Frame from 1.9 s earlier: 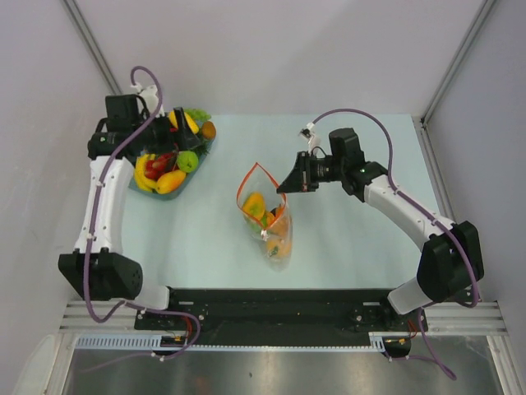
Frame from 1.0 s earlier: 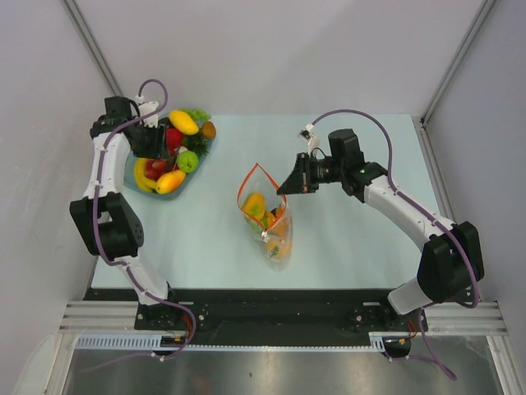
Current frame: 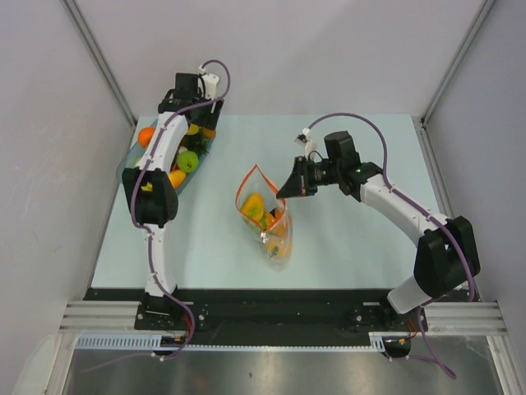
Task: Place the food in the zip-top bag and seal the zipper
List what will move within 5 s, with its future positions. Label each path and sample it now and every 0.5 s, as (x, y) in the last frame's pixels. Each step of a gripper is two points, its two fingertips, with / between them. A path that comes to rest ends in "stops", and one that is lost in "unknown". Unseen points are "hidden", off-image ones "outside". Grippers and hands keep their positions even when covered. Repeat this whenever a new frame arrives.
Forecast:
brown kiwi: (208, 130) (208, 130) (208, 130) (213, 128) (236, 146) (265, 195) (280, 230) (282, 235) (288, 237) (298, 229) (308, 223)
clear zip-top bag with orange zipper, holding food: (266, 218) (266, 218) (266, 218) (266, 218) (266, 219) (267, 222) (267, 222) (268, 224) (272, 230) (283, 227) (290, 228)
robot's left gripper: (198, 117)/(216, 124) (203, 120)/(220, 127) (204, 128)/(218, 133) (210, 124)/(222, 129) (231, 138)/(242, 149) (260, 194)/(267, 206) (249, 179)/(254, 209) (245, 228)/(236, 247) (266, 242)/(266, 242) (287, 232)/(287, 232) (303, 226)/(303, 226)
robot's right gripper: (277, 196)/(277, 196) (277, 196)/(277, 196) (278, 195)/(278, 195) (278, 195)/(278, 195) (276, 198)/(276, 198) (274, 199)/(274, 199) (274, 200)/(274, 200) (271, 204)/(271, 204) (257, 202)/(260, 198) (323, 207)/(329, 190) (320, 246)/(323, 227)

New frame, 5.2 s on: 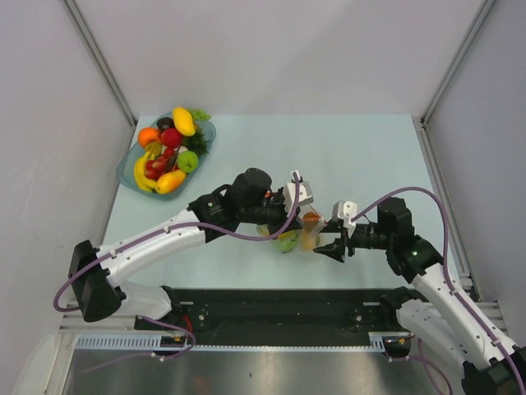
brown kiwi: (311, 222) (310, 221) (311, 223) (313, 225) (315, 227) (316, 227) (316, 226) (317, 224) (317, 222) (315, 216) (308, 187)
clear zip-top bag with orange zipper, holding food: (292, 229) (292, 228) (293, 229) (293, 230) (293, 230) (292, 230) (292, 230) (293, 229) (296, 225) (293, 220) (287, 187)
robot's left gripper: (303, 226)/(303, 226) (304, 227)/(304, 227) (304, 228)/(304, 228) (301, 213)/(304, 223) (320, 198)/(319, 214) (325, 213)/(324, 219) (318, 216)/(318, 216) (284, 208)/(284, 208) (247, 203)/(247, 203) (238, 199)/(238, 199) (239, 161)/(239, 161)
robot's right gripper: (314, 248)/(317, 230) (319, 234)/(327, 212) (315, 230)/(320, 214) (317, 221)/(317, 221) (317, 220)/(317, 220) (316, 220)/(316, 220) (318, 219)/(318, 219) (326, 212)/(326, 212) (331, 210)/(331, 210) (329, 204)/(329, 204) (325, 171)/(325, 171)

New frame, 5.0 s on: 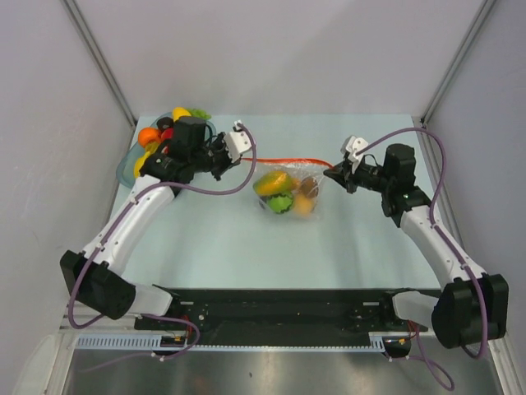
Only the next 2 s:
brown kiwi: (308, 187) (304, 209) (303, 223) stops
clear zip-top bag with orange zipper, holding food: (287, 187) (284, 205) (286, 221) stops
robot's left gripper: (239, 161)/(239, 161) (248, 231)/(248, 231) (242, 238)/(246, 263) (200, 162)/(222, 180) (191, 177)/(214, 185)
robot's right gripper: (325, 171)/(325, 171) (319, 221)/(319, 221) (330, 264)/(327, 234) (337, 199)/(357, 175) (360, 193)/(383, 188)

